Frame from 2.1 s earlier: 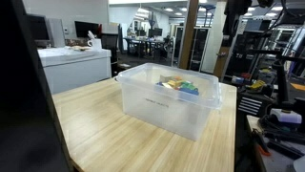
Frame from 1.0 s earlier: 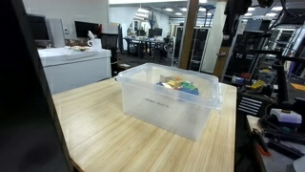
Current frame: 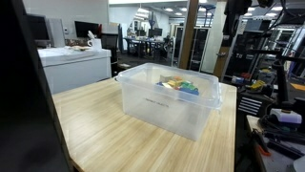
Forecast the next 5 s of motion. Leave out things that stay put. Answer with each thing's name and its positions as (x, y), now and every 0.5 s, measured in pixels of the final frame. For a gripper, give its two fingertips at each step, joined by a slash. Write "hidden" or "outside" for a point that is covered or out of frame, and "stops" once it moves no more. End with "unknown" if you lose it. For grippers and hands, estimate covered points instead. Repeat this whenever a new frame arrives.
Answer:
gripper: (228, 47)/(224, 47) (228, 47)/(224, 47) (222, 50)/(216, 49) (198, 62)/(189, 62) (192, 76)/(181, 77) (191, 80)/(180, 81) (190, 84)/(179, 85) (190, 84)/(179, 86) (191, 82)/(181, 84) (193, 83)/(183, 86) (192, 76)/(181, 77)

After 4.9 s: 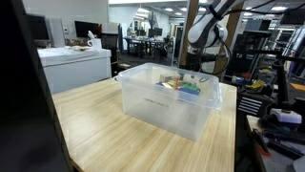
green and white toy block: (189, 86) (189, 86) (189, 86) (189, 85) (191, 85) (191, 84) (189, 79) (179, 53) (188, 62) (178, 96) (175, 107)
gripper: (192, 78)/(181, 80) (196, 76)/(185, 77) (200, 82)/(190, 83) (195, 82)/(184, 83) (197, 86)/(187, 87) (197, 86)/(189, 88) (193, 80)/(187, 81) (176, 59)/(170, 57) (183, 72)/(180, 70) (190, 78)/(186, 76) (183, 66)/(177, 61)

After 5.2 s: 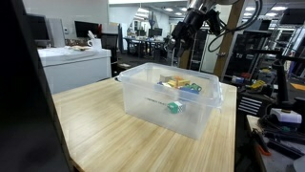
gripper: (178, 57)/(170, 51) (182, 62)/(173, 59) (192, 76)/(182, 77) (188, 77)/(179, 79) (183, 73)/(174, 75) (184, 77)/(175, 78) (187, 81)/(177, 82) (196, 83)/(186, 85) (194, 83)/(184, 86) (189, 84)/(178, 86) (188, 83)/(177, 85)

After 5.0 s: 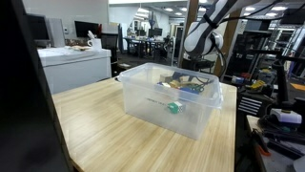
yellow, brown and white block stack: (180, 85) (180, 85) (180, 85) (179, 85) (178, 84) (178, 84) (178, 84) (178, 84) (179, 84) (179, 80) (173, 59)
gripper: (188, 83)/(177, 85) (188, 85)/(180, 86) (186, 84)/(185, 85) (184, 84)/(184, 84) (178, 78)/(178, 78) (181, 76)/(176, 77) (181, 76)/(171, 78) (183, 84)/(173, 87) (182, 85)/(175, 88) (181, 82)/(177, 84) (176, 59)/(173, 59)

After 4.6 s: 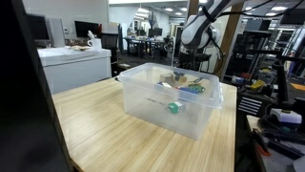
green and white toy block: (175, 107) (175, 107) (175, 107) (179, 111) stops
yellow, brown and white block stack: (179, 79) (172, 54) (170, 55) (164, 98) (163, 101) stops
wooden block: (165, 79) (165, 79) (165, 79) (165, 79) (165, 79) (165, 79) (165, 79) (165, 79) (167, 80) (167, 80) (165, 68)
gripper: (181, 79)/(177, 80) (175, 56)/(171, 55) (174, 59)/(171, 57) (181, 63)/(178, 60) (180, 52)/(173, 46) (186, 63)/(177, 62) (179, 71)/(170, 71) (170, 70)/(160, 69) (171, 76)/(161, 76) (170, 82)/(164, 83) (169, 76)/(163, 76)

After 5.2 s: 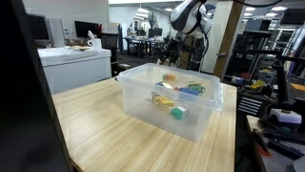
yellow, brown and white block stack: (163, 102) (163, 102) (163, 102) (159, 107) stops
wooden block: (163, 63) (163, 57) (163, 58) (168, 101) stops
gripper: (166, 67)/(160, 66) (156, 49)/(151, 46) (167, 62)/(162, 59) (173, 61)/(166, 55) (172, 51)/(163, 44) (177, 61)/(166, 56) (182, 73)/(170, 70) (180, 75)/(168, 73) (177, 70)/(165, 68) (176, 74)/(163, 71) (176, 78)/(164, 75)

